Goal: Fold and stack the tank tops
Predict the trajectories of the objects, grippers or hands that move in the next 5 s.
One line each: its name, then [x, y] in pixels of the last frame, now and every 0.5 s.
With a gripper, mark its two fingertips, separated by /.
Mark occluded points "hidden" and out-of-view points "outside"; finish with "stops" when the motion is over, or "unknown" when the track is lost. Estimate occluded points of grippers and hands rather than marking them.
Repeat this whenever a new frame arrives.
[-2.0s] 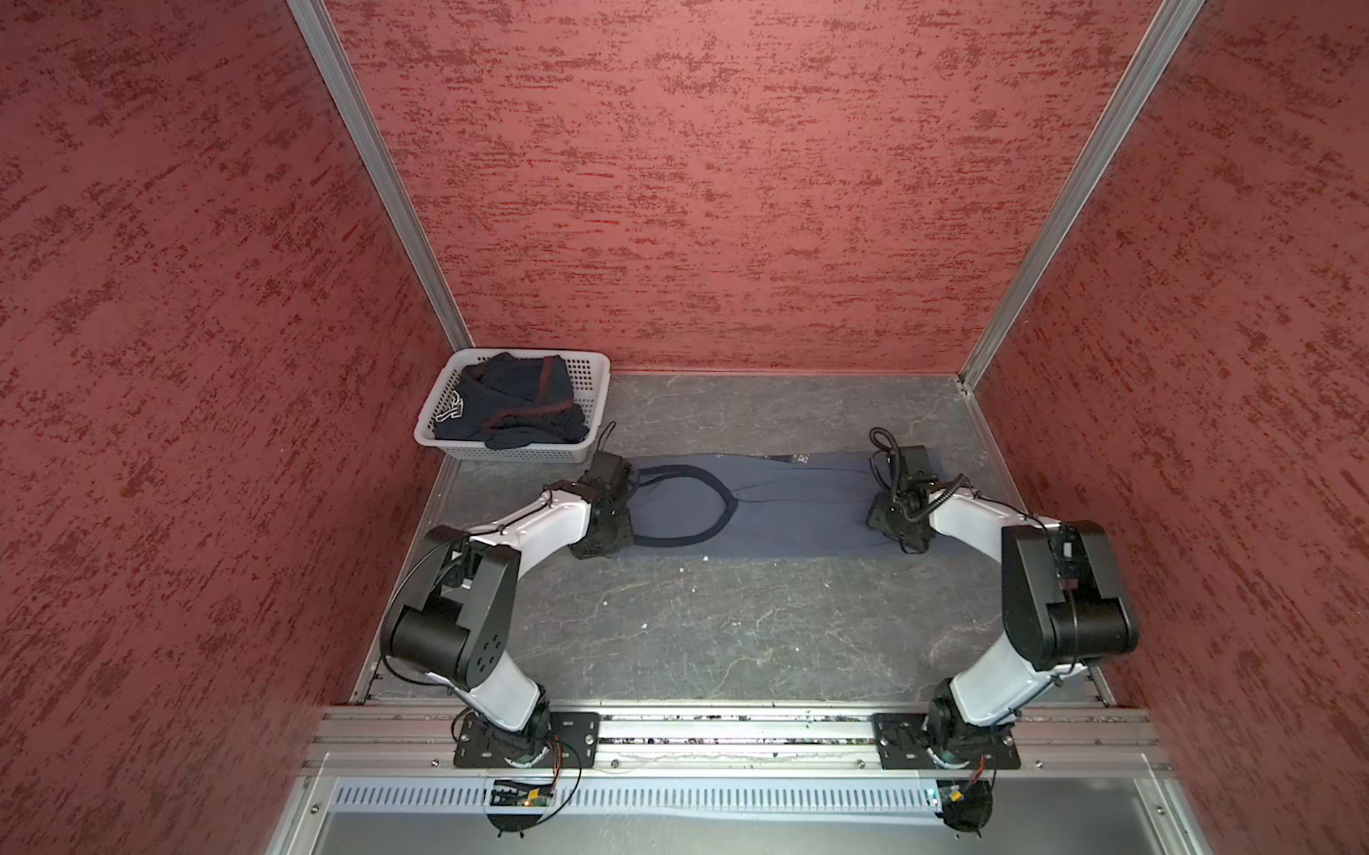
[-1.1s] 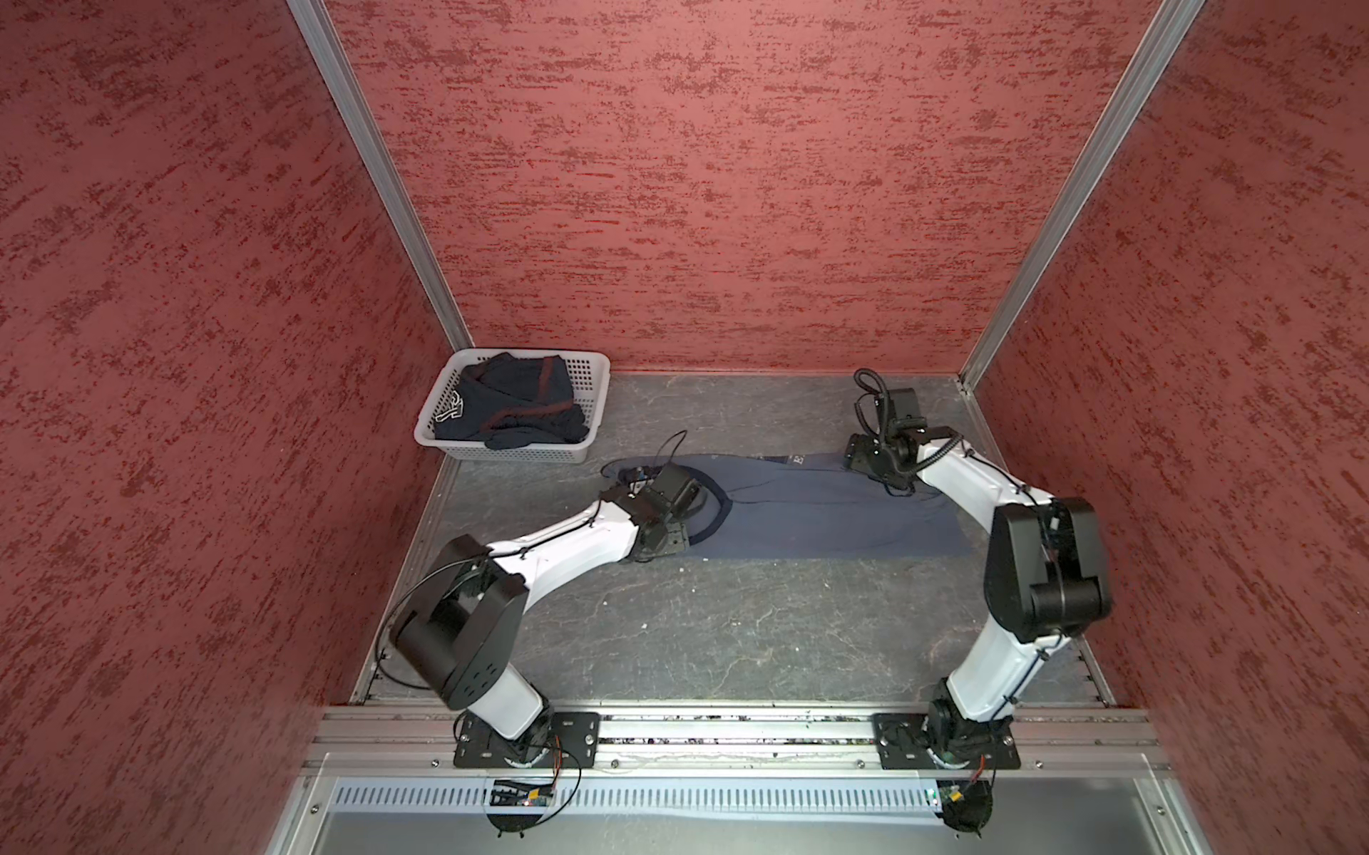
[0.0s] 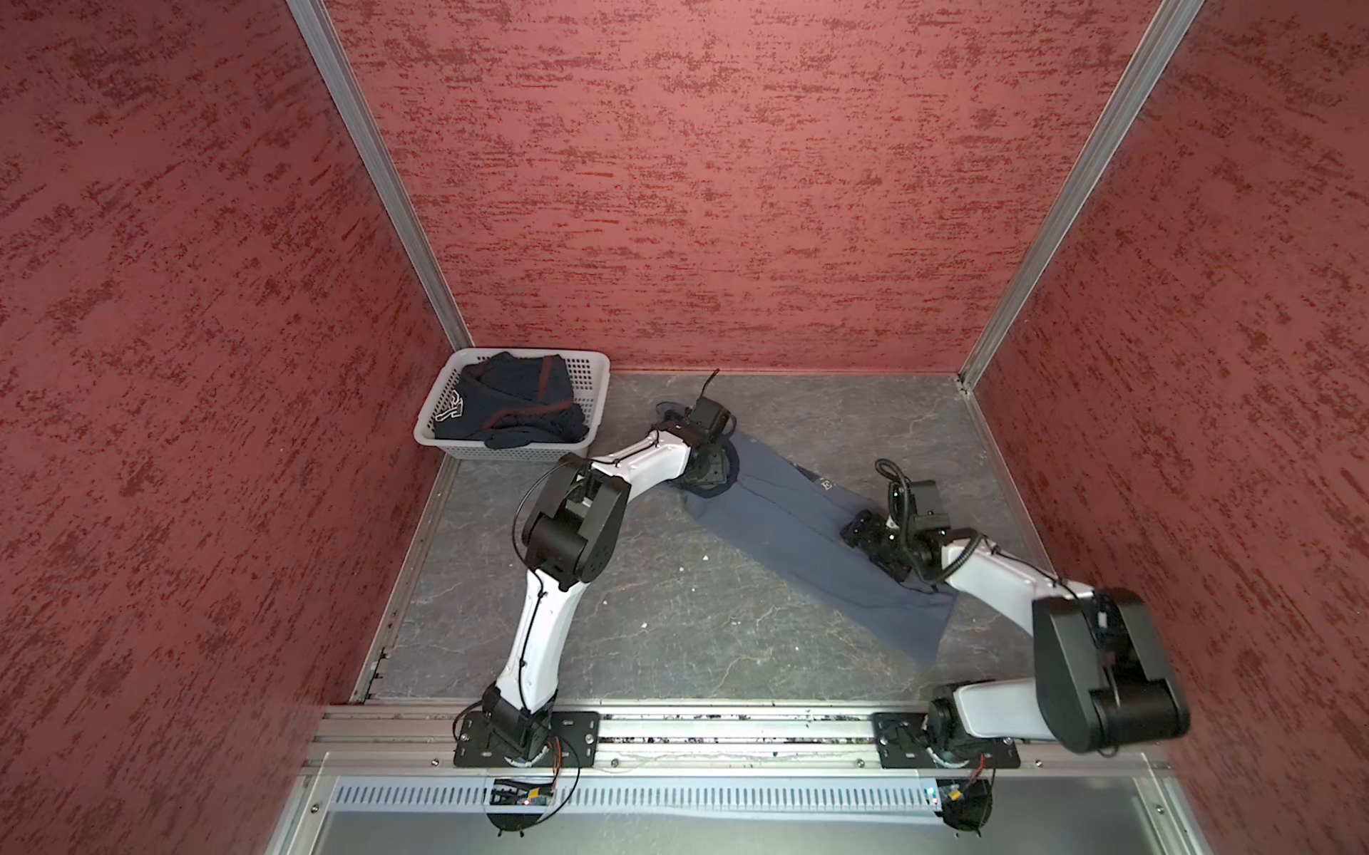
blue-grey printed tank top: [809, 532] [809, 554] [809, 558] [791, 554] [770, 550] [749, 546] [745, 544] [747, 520] [750, 496] [753, 480] [751, 472]
robot's left gripper: [686, 474]/[717, 472] [700, 429]/[735, 430] [718, 505]/[753, 503] [717, 461]/[750, 462] [699, 470]/[736, 471] [638, 616]/[678, 614] [655, 673]/[686, 671] [670, 685]/[675, 685] [702, 574]/[702, 574] [713, 478]/[714, 478] [711, 465]/[711, 465]
robot's right gripper: [840, 538]/[870, 560] [844, 553]/[880, 573] [837, 566]/[874, 579] [762, 596]/[797, 604] [780, 604]/[815, 612] [793, 682]/[825, 689] [789, 691]/[808, 696] [797, 693]/[802, 694] [801, 604]/[803, 605] [808, 500]/[809, 500] [802, 477]/[804, 478]

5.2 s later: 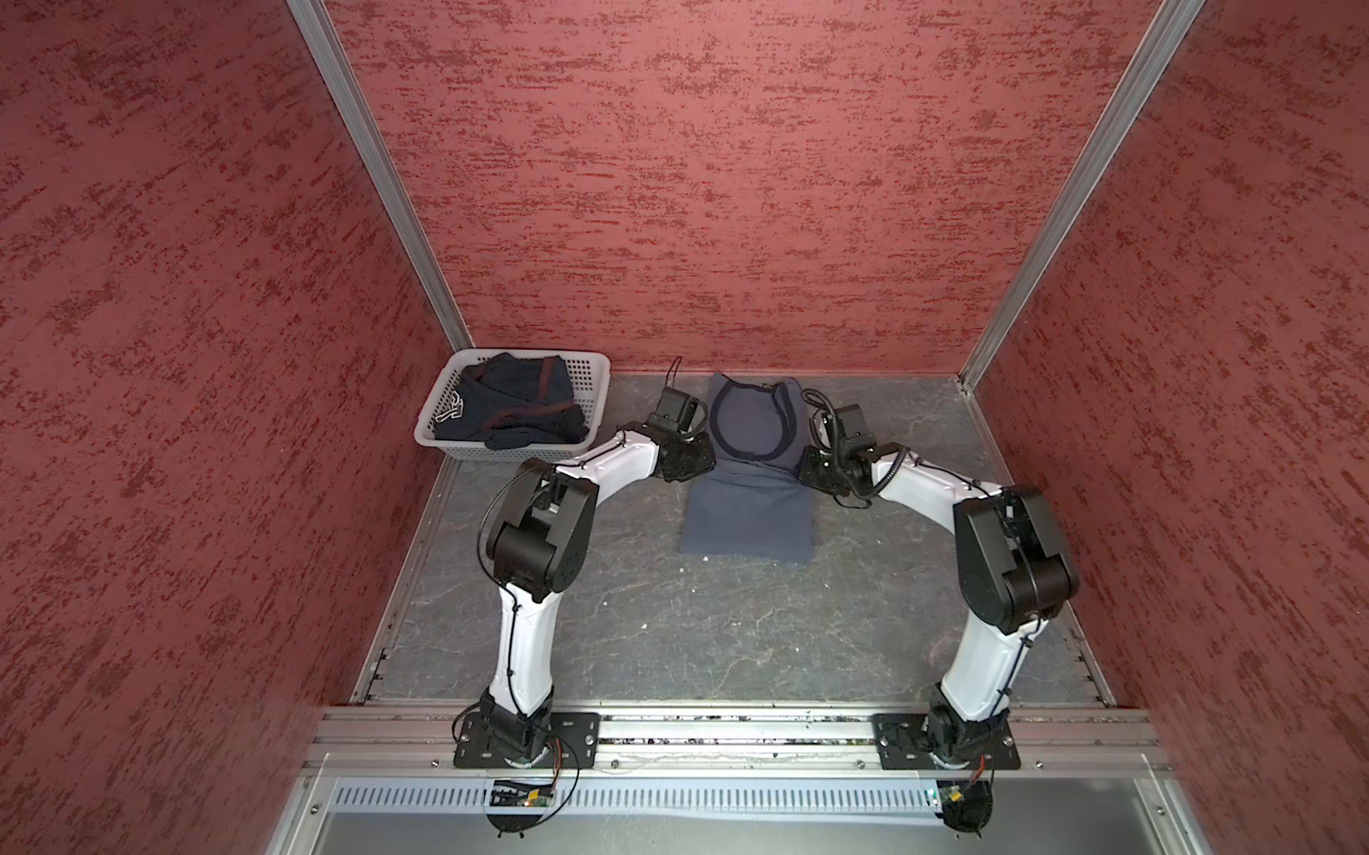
blue-grey printed tank top: [751, 470] [751, 470] [751, 470] [751, 470] [751, 470] [751, 470] [750, 473] [743, 489] [737, 506] stops
robot's left gripper: [702, 466]/[715, 461] [698, 471]/[724, 466] [699, 480]/[725, 474] [668, 502]/[705, 494] [658, 565]/[690, 555] [677, 551]/[694, 545] [691, 556]/[692, 555] [692, 556]/[693, 556] [688, 545]/[688, 545] [659, 491]/[659, 491] [665, 449]/[666, 449]
robot's right gripper: [795, 470]/[810, 475] [790, 468]/[811, 474] [789, 477]/[811, 482] [806, 491]/[835, 500] [799, 560]/[822, 572] [791, 558]/[800, 563] [794, 560]/[795, 560] [799, 565]/[800, 565] [808, 530]/[808, 530] [780, 470]/[780, 471] [770, 440]/[771, 440]

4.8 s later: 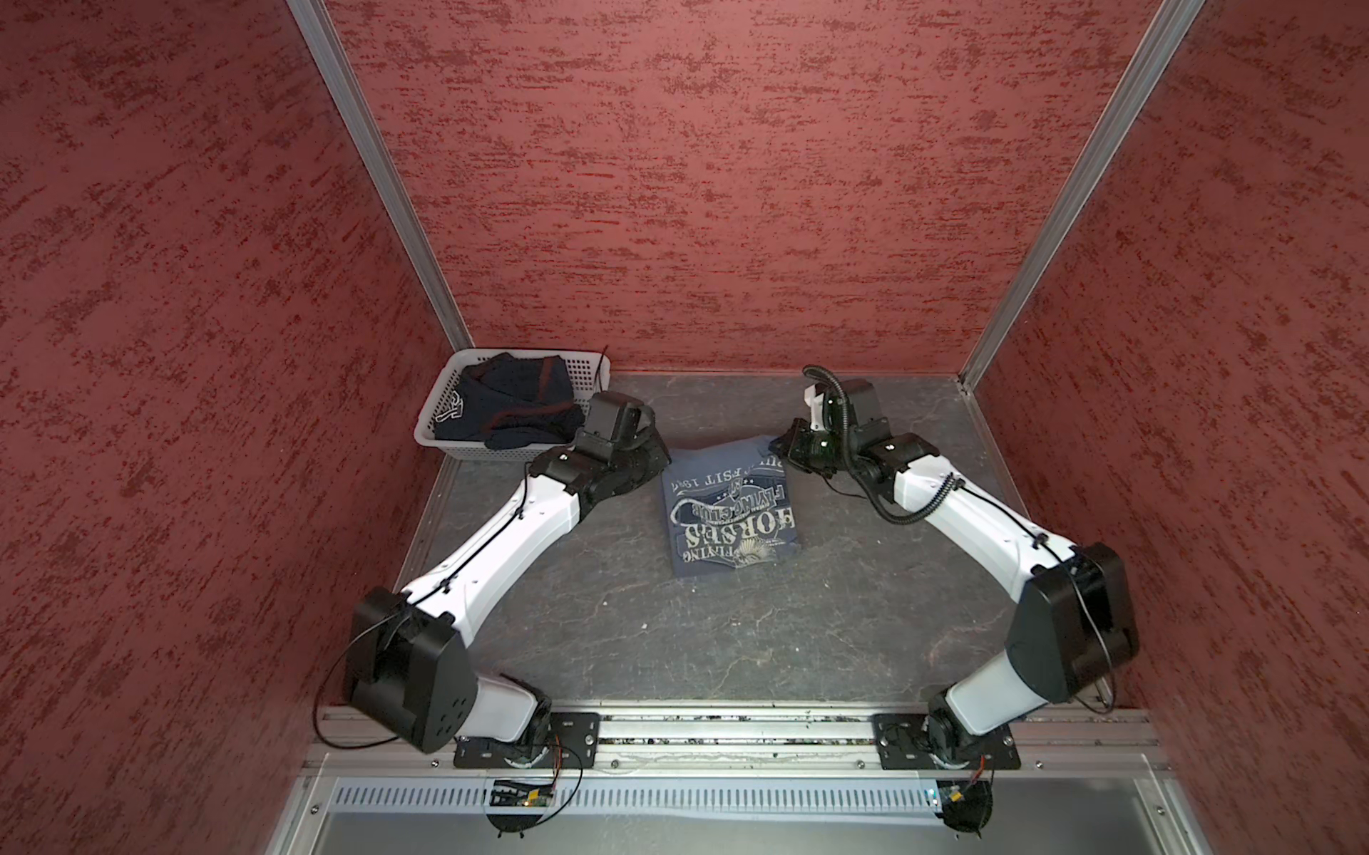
robot's left gripper: [662, 455]/[662, 455] [659, 444]/[668, 437] [641, 457]/[672, 440] [651, 500]/[686, 484] [678, 507]/[706, 494] [671, 508]/[701, 493] [665, 509]/[695, 492] [665, 510]/[695, 493] [665, 509]/[696, 493] [667, 509]/[697, 491] [654, 517]/[688, 497]
robot's right gripper: [772, 445]/[773, 445] [763, 424]/[771, 429] [762, 429]/[784, 435] [757, 469]/[788, 474] [754, 483]/[764, 486] [765, 490]/[770, 494] [776, 481]/[794, 493] [765, 491]/[784, 499] [767, 494]/[774, 496] [768, 491]/[774, 495] [768, 488]/[802, 498]

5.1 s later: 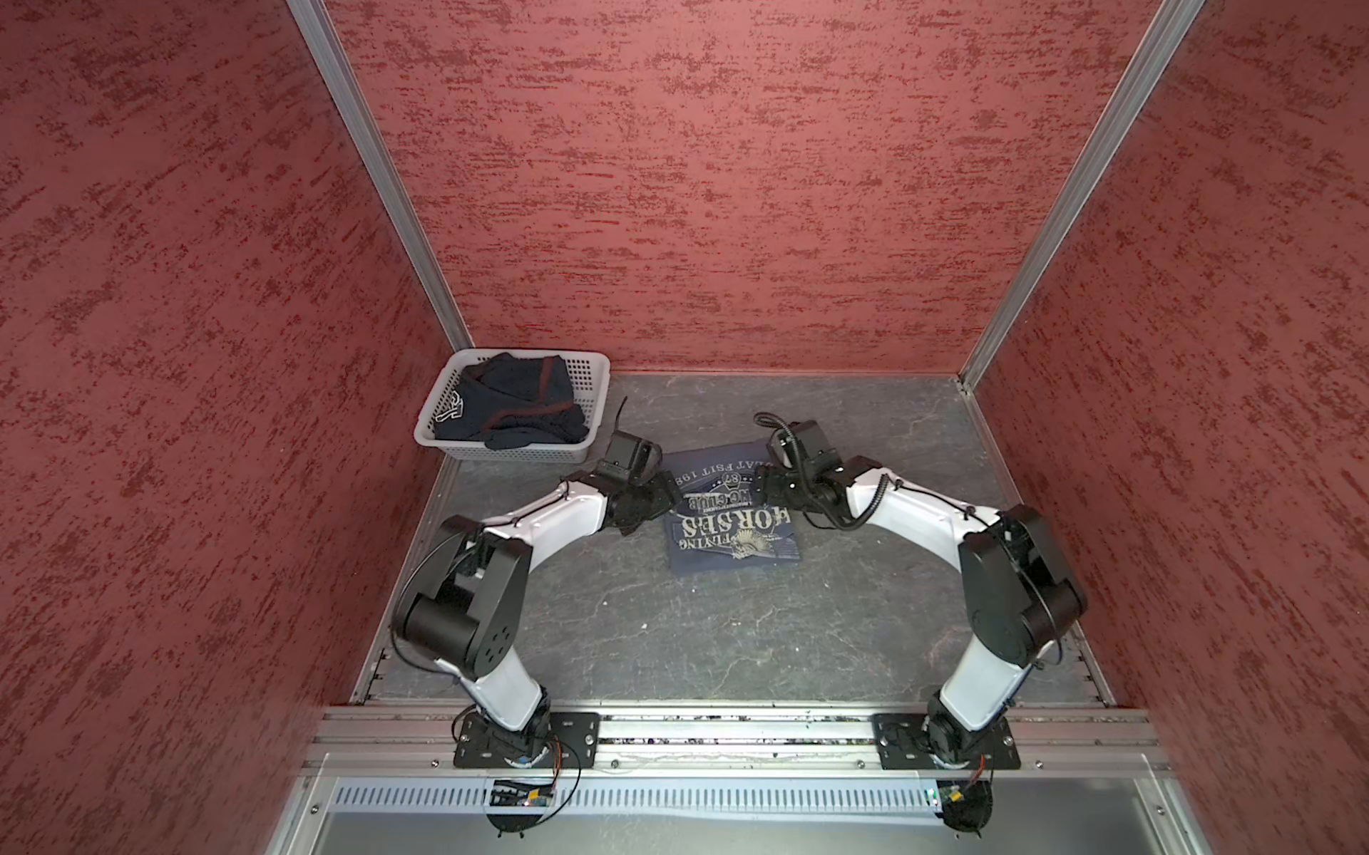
blue-grey printed tank top: [729, 507] [784, 484] [838, 462] [871, 448] [872, 446] [883, 440] [901, 436] stops
navy tank top with red trim: [511, 402] [511, 402] [511, 402] [511, 402] [511, 402] [511, 402] [511, 402] [511, 402] [513, 402] [518, 400] [578, 388]
robot's left gripper: [646, 515]/[681, 495] [590, 528]/[629, 503] [577, 538]/[616, 511] [565, 538]/[605, 510] [564, 543]/[604, 514] [559, 537]/[600, 508] [554, 526]/[597, 496] [490, 452]/[530, 414] [497, 444]/[520, 417] [512, 412]/[512, 411] [535, 245]/[535, 244]
robot's right gripper: [751, 490]/[791, 494] [711, 517]/[755, 509] [804, 471]/[847, 471] [880, 439]/[924, 443] [823, 441]/[866, 439] [821, 440]/[861, 436] [856, 431]/[896, 431] [811, 400]/[863, 396] [807, 497]/[856, 497] [798, 521]/[842, 527] [809, 504]/[854, 512]

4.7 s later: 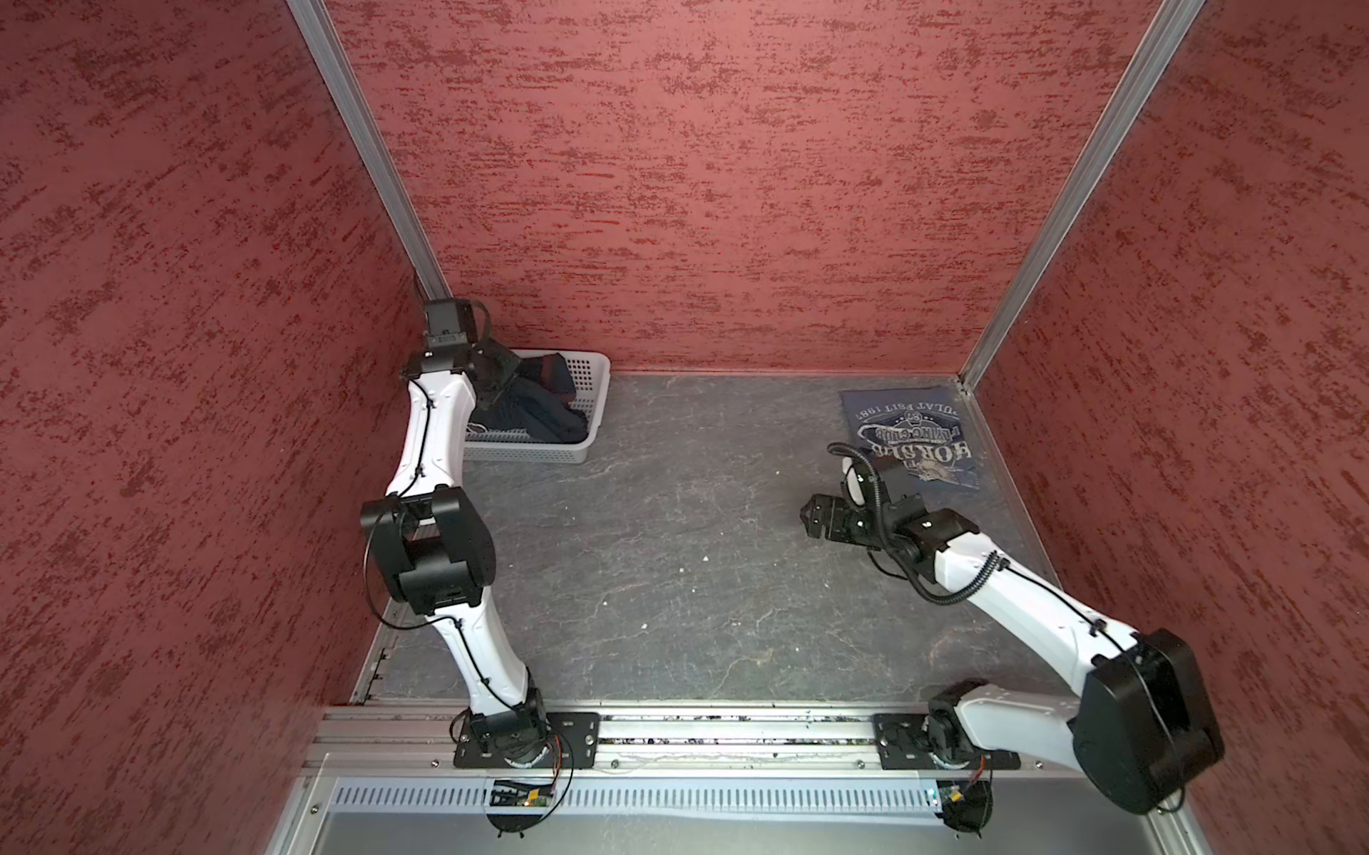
navy tank top with red trim: [520, 398] [618, 382] [676, 442] [689, 485] [689, 485] [692, 486] [709, 492] [724, 496] [739, 516] [720, 563] [711, 575]
robot's left gripper: [511, 373]/[511, 372] [591, 212]/[591, 212] [736, 406]/[748, 404] [673, 510]/[720, 504] [575, 557]/[618, 536] [571, 568]/[612, 543] [618, 559]/[661, 545] [642, 532]/[657, 526] [662, 482]/[662, 482] [620, 478]/[623, 477] [605, 509]/[641, 495]
robot's right gripper: [802, 513]/[847, 520] [814, 501]/[859, 509] [838, 493]/[884, 503] [790, 532]/[830, 542] [726, 579]/[757, 586] [763, 550]/[763, 550] [849, 569]/[849, 569] [852, 585]/[852, 585] [879, 547]/[879, 547] [874, 509]/[875, 509] [846, 529]/[874, 540]

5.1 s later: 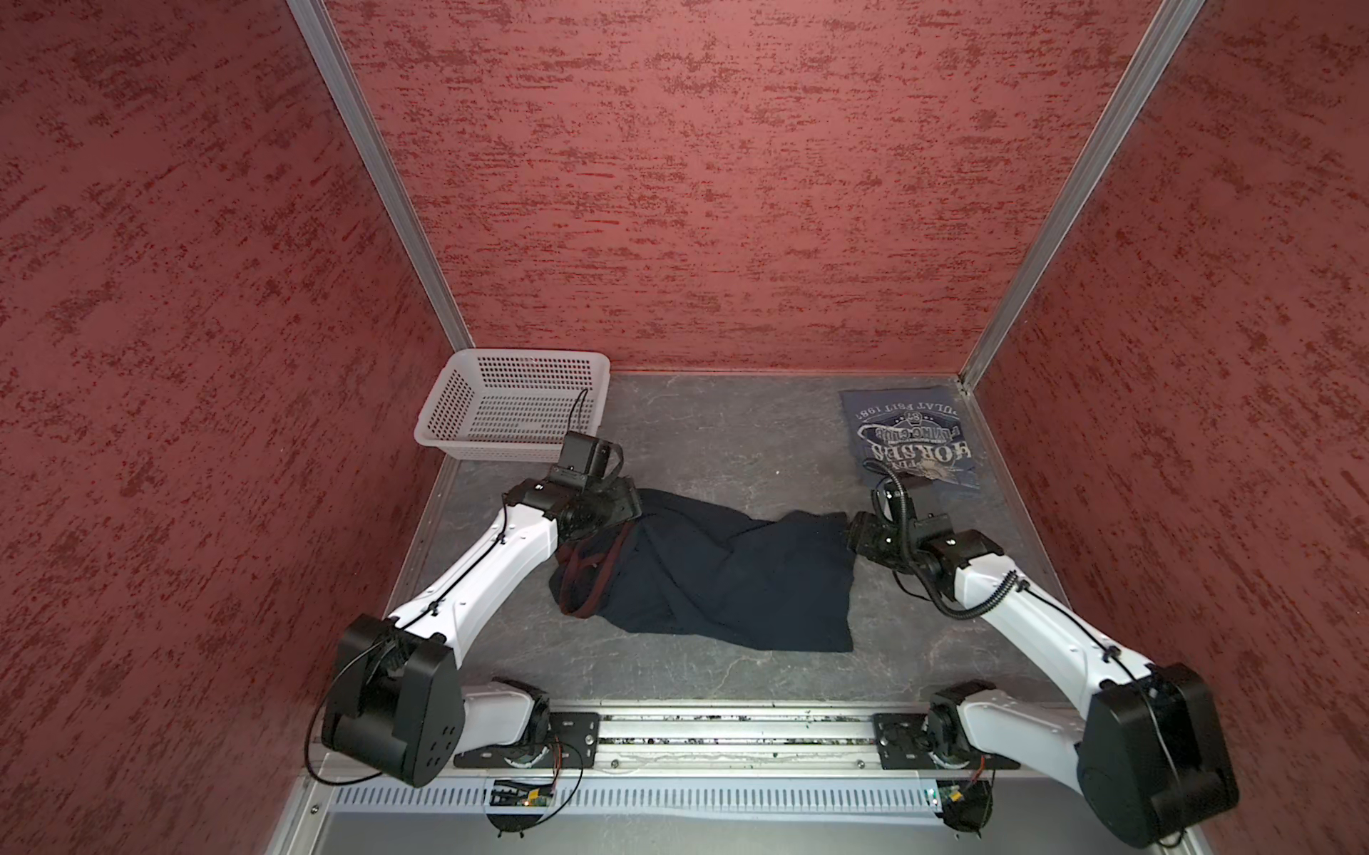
navy tank top with red trim: [710, 575] [710, 575] [710, 575] [712, 572] [721, 564] [729, 540] [727, 509] [725, 542] [723, 598] stops
robot's left gripper: [603, 516]/[639, 502] [617, 518]/[647, 505] [625, 516]/[650, 505] [630, 520]/[649, 511] [649, 508]/[649, 508] [640, 491]/[640, 491] [568, 453]/[569, 452] [583, 466]/[583, 466] [609, 550]/[610, 550] stops
robot's right gripper: [844, 533]/[873, 544] [838, 535]/[864, 547] [828, 524]/[843, 532] [845, 519]/[845, 519] [864, 521]/[864, 521] [894, 496]/[895, 496] [932, 464]/[933, 464] [936, 464]/[936, 464] [858, 564]/[858, 564] [839, 563]/[847, 569] [840, 572]/[847, 576]

